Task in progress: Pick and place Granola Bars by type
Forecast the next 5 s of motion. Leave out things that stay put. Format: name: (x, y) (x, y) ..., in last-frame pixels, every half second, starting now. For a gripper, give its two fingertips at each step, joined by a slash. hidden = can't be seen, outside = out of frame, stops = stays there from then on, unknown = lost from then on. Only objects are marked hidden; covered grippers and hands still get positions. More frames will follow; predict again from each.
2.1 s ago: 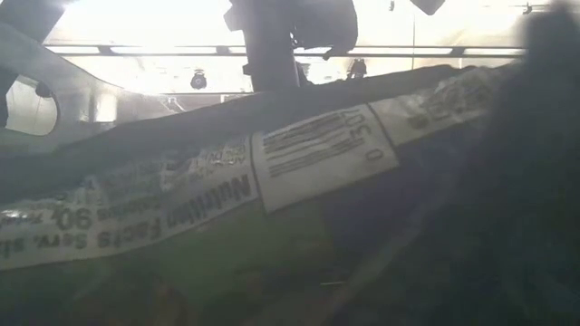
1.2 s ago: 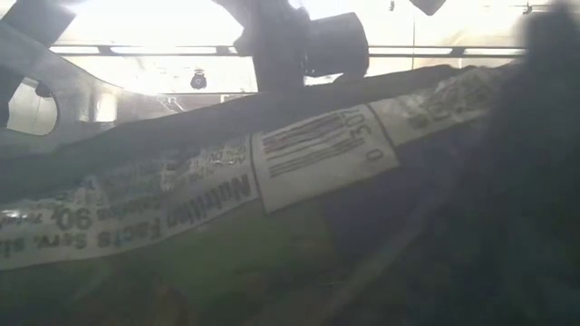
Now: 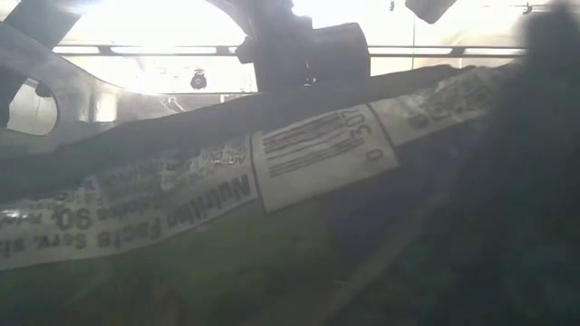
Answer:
robot's left gripper: (287, 210)/(311, 209) (291, 205)/(309, 204) (292, 205)/(307, 204) (294, 206)/(306, 206) (299, 202)/(308, 201) (310, 193)/(314, 193) (321, 170)/(321, 170) (328, 149)/(328, 149) (343, 140)/(343, 140) (375, 121)/(375, 121) (373, 22)/(373, 22)
robot's right gripper: (421, 16)/(421, 16) (421, 16)/(420, 16) (420, 16)/(420, 16) (420, 16)/(420, 16) (420, 16)/(420, 16) (420, 16)/(420, 16) (420, 16)/(420, 16) (420, 16)/(420, 16) (421, 16)/(420, 16) outside outside

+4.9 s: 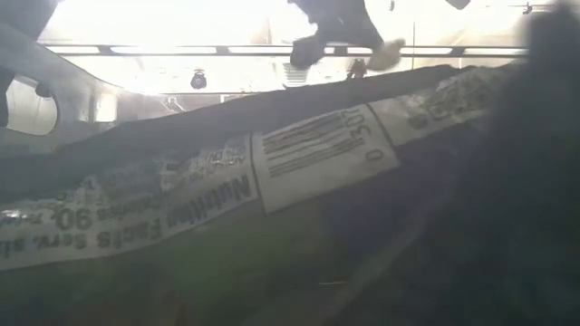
robot's left gripper: (380, 42)/(380, 42) outside outside outside outside outside outside outside outside outside (256, 11)/outside
robot's right gripper: outside outside outside outside outside outside outside outside outside (471, 30)/(471, 34) (533, 77)/(534, 80)

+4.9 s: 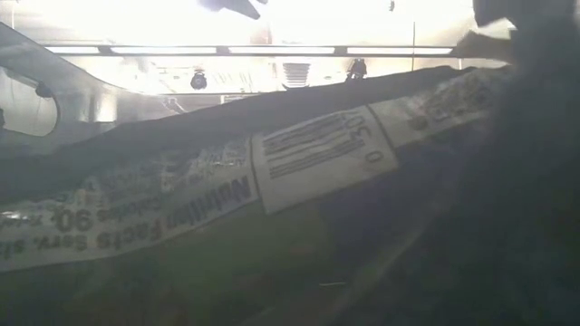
robot's left gripper: (257, 7)/outside (241, 20)/(249, 5) (239, 20)/(246, 5) (239, 19)/(246, 4) (239, 18)/(246, 3) (239, 17)/(246, 2) (243, 8)/(245, 3) outside outside outside outside
robot's right gripper: (518, 65)/(518, 69) outside outside outside outside outside (488, 61)/(488, 62) outside outside outside outside

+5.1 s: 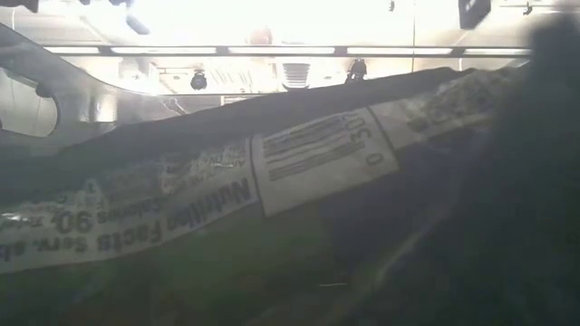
robot's left gripper: outside outside (167, 3)/(167, 3) (165, 25)/(165, 25) (164, 50)/(164, 50) (156, 69)/(156, 69) (152, 85)/(152, 85) stops
robot's right gripper: outside (465, 4)/(465, 4) (470, 33)/(470, 33) (467, 54)/(467, 55) (465, 64)/(465, 64) (465, 64)/(465, 64) (465, 65)/(465, 65) (465, 71)/(465, 71) (465, 76)/(465, 76) stops

